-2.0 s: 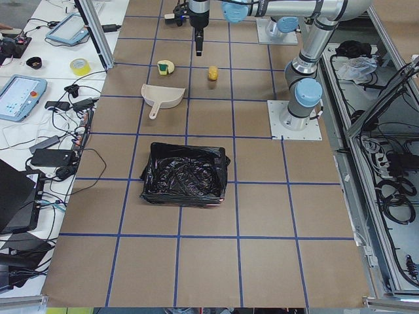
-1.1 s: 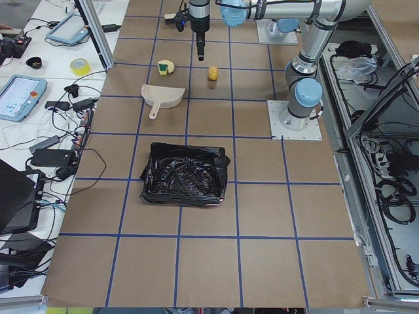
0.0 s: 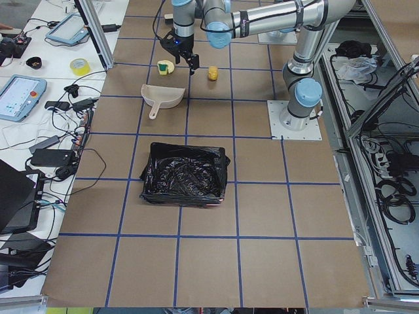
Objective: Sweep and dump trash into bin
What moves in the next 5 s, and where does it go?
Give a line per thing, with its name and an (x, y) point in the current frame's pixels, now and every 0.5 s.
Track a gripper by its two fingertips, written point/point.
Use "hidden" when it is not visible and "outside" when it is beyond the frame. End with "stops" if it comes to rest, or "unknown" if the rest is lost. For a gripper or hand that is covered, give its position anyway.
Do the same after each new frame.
beige dustpan: (162, 98) (162, 98) (162, 98) (162, 98) (162, 98) (162, 97) (160, 96) (159, 94) (164, 90) (168, 89) (170, 89)
robot's left gripper: (191, 75)/(178, 65) (179, 86)/(162, 79) (167, 101)/(149, 98) (163, 108)/(145, 106) (161, 111)/(143, 108) (161, 112)/(145, 110) (157, 112)/(150, 111) (155, 109)/(149, 108) (158, 102)/(152, 101) (162, 101)/(156, 100) (162, 102)/(156, 101)
robot's right gripper: (200, 2)/outside outside outside (197, 7)/outside (198, 14)/(193, 8) (198, 14)/(194, 8) (198, 14)/(195, 9) (198, 14)/(195, 10) (197, 13)/(195, 10) (197, 12)/(196, 10) (194, 6)/(193, 4)

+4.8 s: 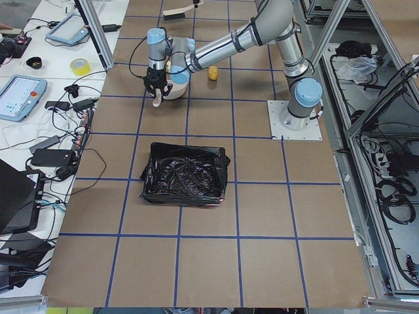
beige dustpan: (170, 89) (170, 89) (170, 89) (170, 89) (170, 89) (171, 90) (178, 92) (185, 95) (195, 95) (203, 94) (204, 92)
hand brush with black bristles: (179, 12) hidden hidden hidden hidden hidden hidden hidden (208, 31) hidden hidden
yellow and green sponge: hidden hidden hidden hidden hidden (170, 88) (178, 91) (187, 93) (199, 94) (210, 92) (210, 90)
pale croissant: (168, 66) (168, 66) (168, 66) (168, 68) (170, 78) (174, 86) (182, 89) (190, 91) (202, 91) (212, 90) (212, 88)
orange-yellow bread roll: (213, 73) (213, 73) (213, 73) (213, 73) (213, 73) (213, 73) hidden hidden hidden (210, 74) (203, 76)
robot's left gripper: (162, 102)/(156, 101) (162, 102)/(156, 101) (162, 103)/(156, 102) (162, 102)/(156, 101) (162, 102)/(156, 101) (162, 102)/(156, 101) (162, 101)/(156, 100) (173, 108)/(167, 107) (193, 110)/(187, 110) (207, 107)/(201, 108) (211, 105)/(204, 105)
robot's right gripper: (196, 9)/(194, 6) (192, 9)/(191, 6) (190, 32)/(190, 29) (188, 58)/(188, 54) (188, 75)/(187, 73) (186, 72)/(186, 69) (186, 47)/(186, 44) (211, 28)/(212, 25) (231, 40)/(233, 37) (233, 59)/(235, 56) (233, 66)/(234, 63)

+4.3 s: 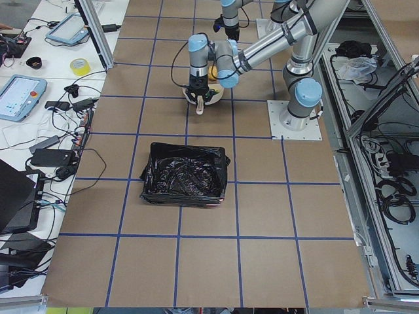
beige dustpan: (203, 94) (204, 92) (205, 91) (205, 90) (204, 90) (200, 85) (193, 79) (176, 70) (179, 88) (191, 121) (185, 150)
hand brush with black bristles: hidden hidden (209, 73) (208, 71) (206, 66) (196, 40) (186, 17) (177, 4) (176, 7) (177, 11) (177, 12)
yellow and green sponge: (209, 92) (210, 91) (211, 89) (211, 89) (210, 89) hidden hidden hidden (194, 91) (205, 125) (197, 154)
pale croissant: (212, 90) (212, 89) (213, 87) (212, 87) (212, 87) hidden hidden hidden hidden (206, 130) (197, 150)
orange-yellow bread roll: (213, 73) (206, 76) (199, 78) (196, 81) (194, 83) (189, 78) (183, 72) (162, 62) (165, 87) (177, 118) hidden
robot's left gripper: (204, 108)/(198, 108) (210, 106)/(204, 106) (210, 104)/(204, 104) (210, 104)/(204, 104) (209, 103)/(203, 103) (206, 102)/(200, 102) (200, 95)/(194, 95) (184, 89)/(178, 90) (184, 112)/(176, 112) (194, 149)/(185, 148) (182, 179)/(174, 177)
robot's right gripper: (233, 54)/(235, 51) (234, 64)/(235, 61) (230, 72)/(231, 70) (227, 77)/(228, 75) (227, 67)/(227, 65) (221, 47)/(221, 44) (203, 14)/(204, 11) (195, 0)/outside (193, 3)/(193, 1) (193, 10)/(193, 7) (193, 11)/(193, 8)

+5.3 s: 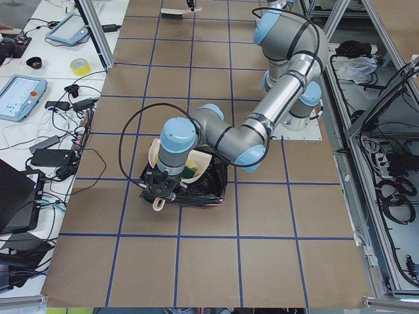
beige dustpan: (178, 166) (168, 166) (158, 165) (149, 165) (149, 151) (149, 136) (151, 121) (157, 105) (163, 89) (163, 94) (163, 98)
yellow and green sponge: (189, 171) (179, 173) (169, 175) (159, 176) (163, 171) (168, 164) (172, 159) stops
pale croissant: (189, 167) (181, 170) (173, 172) (166, 175) (175, 179) (187, 183) (196, 186) stops
robot's left gripper: (168, 196)/(159, 193) (146, 202)/(138, 197) (135, 193)/(129, 186) (118, 181)/(114, 173) (109, 166)/(106, 156) (113, 157)/(110, 147) (123, 130)/(117, 124) (145, 106)/(138, 104) (158, 104)/(151, 103) (159, 110)/(153, 109) (158, 116)/(152, 116)
robot's right gripper: (193, 11)/(193, 8) (192, 11)/(193, 5) outside outside outside outside outside stops

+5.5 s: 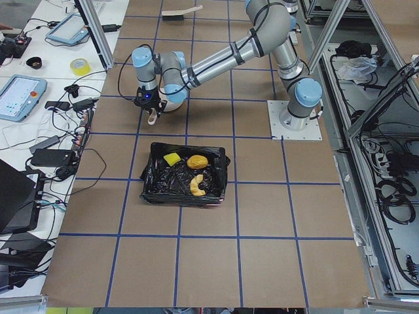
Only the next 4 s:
robot's left gripper: (158, 117)/(152, 116) (156, 118)/(149, 117) (155, 116)/(148, 115) (155, 113)/(148, 112) (157, 106)/(149, 105) (159, 93)/(152, 88) (174, 79)/(167, 67) (190, 64)/(185, 52) (193, 58)/(193, 46)

